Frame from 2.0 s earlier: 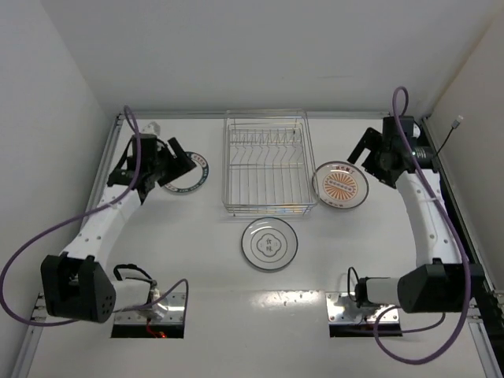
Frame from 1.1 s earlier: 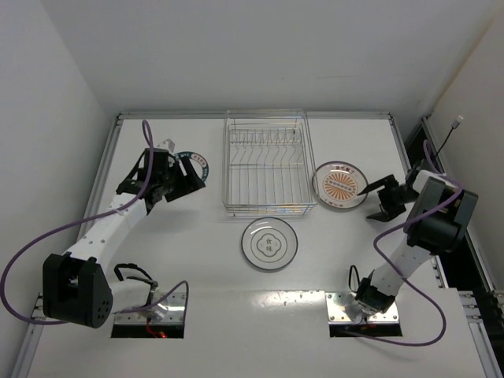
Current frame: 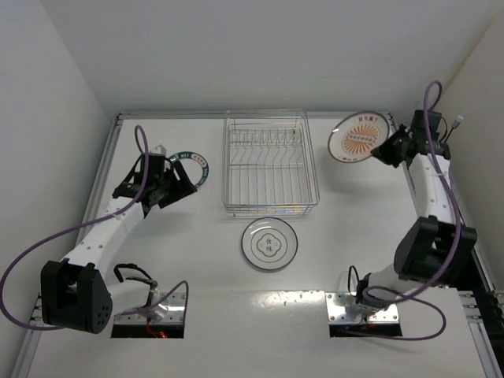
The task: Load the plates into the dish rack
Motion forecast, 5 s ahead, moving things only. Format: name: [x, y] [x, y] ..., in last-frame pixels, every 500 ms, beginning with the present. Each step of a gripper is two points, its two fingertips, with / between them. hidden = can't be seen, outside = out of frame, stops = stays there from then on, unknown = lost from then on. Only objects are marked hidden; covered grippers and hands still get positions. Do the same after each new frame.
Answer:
orange sunburst plate: [358, 137] [315, 112] [309, 131] [296, 138] stops
green-rimmed plate: [184, 172] [184, 172] [184, 172] [184, 172] [184, 172] [184, 172] [184, 171] [188, 167] [224, 159] [250, 159] [262, 151]
robot's left gripper: [180, 197]/[194, 190] [174, 196]/[189, 189] [171, 197]/[186, 190] [166, 201]/[182, 192] [163, 201]/[176, 189] [171, 204]/[179, 191] [174, 187]/[175, 184] [164, 167]/[164, 167] [201, 165]/[201, 165] [227, 170]/[227, 170] [224, 170]/[233, 161]
robot's right gripper: [372, 151]/[372, 151] [331, 121]/[331, 121] [327, 128]/[328, 128] [306, 136]/[306, 136] [297, 136]/[313, 135] [324, 132]/[347, 135] [335, 143]/[359, 146] [328, 146]/[351, 148] [275, 157]/[285, 158] [268, 156]/[274, 159] [279, 154]/[279, 154]

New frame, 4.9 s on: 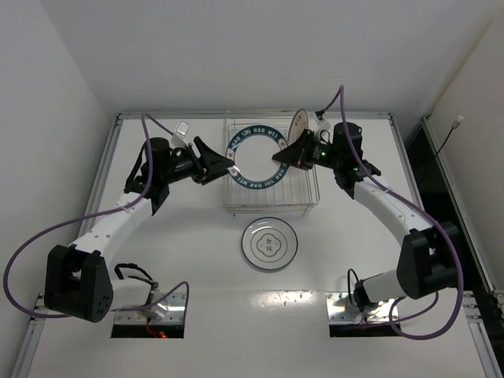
green-rimmed plate: [257, 157] [294, 109] [292, 133] [289, 138] [292, 139] [298, 137] stops
white plate with thin black rim: [269, 243] [269, 243] [269, 243] [269, 243] [269, 243] [271, 243] [278, 247] [270, 247] [249, 240] [252, 259] [263, 260]
wire dish rack: [269, 164] [269, 164] [269, 164] [269, 164] [269, 164] [280, 163] stops
robot's left gripper: [228, 169]/[233, 163] [207, 183]/[221, 173] [202, 186]/[216, 176] [207, 201]/[220, 191] [222, 244]/[234, 237] [249, 239]/[260, 235] [256, 239]/[256, 239] [249, 238]/[249, 238] [246, 196]/[246, 196] [233, 228]/[233, 228] [233, 255]/[233, 255]
robot's right gripper: [274, 157]/[274, 157] [306, 109]/[306, 109] [302, 129]/[302, 129] [291, 140]/[298, 140] [295, 120]/[316, 121] [312, 123]/[337, 123] [319, 126]/[346, 124] [309, 165]/[333, 163] [294, 196]/[311, 192] [287, 216]/[288, 216] [262, 255]/[262, 255]

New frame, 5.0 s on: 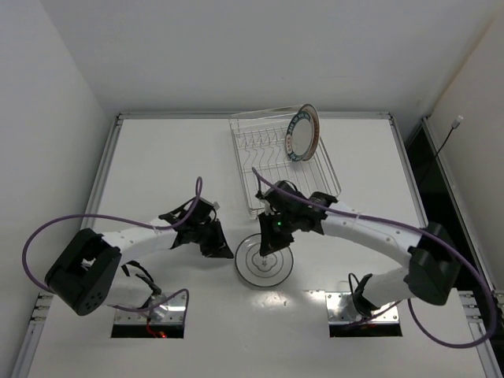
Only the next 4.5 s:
white plate with thin black rim: [264, 260] [263, 261] [263, 261] [265, 246] [268, 229] [272, 209] [282, 177] hidden [289, 136] [292, 137]
robot's left gripper: [233, 256]/[233, 256] [234, 259]/[237, 258] [235, 261]/[242, 258] [245, 255]/[245, 255] [245, 220]/[245, 220] [245, 216]/[245, 216] [237, 223]/[248, 221] [234, 225]/[246, 223] [235, 226]/[247, 223] [239, 187]/[254, 182]
robot's right gripper: [261, 255]/[261, 255] [260, 257]/[260, 257] [263, 257]/[263, 257] [269, 243]/[269, 243] [286, 226]/[303, 223] [289, 219]/[289, 219] [311, 145]/[311, 145] [305, 128]/[305, 128] [299, 137]/[299, 137] [293, 140]/[309, 141]

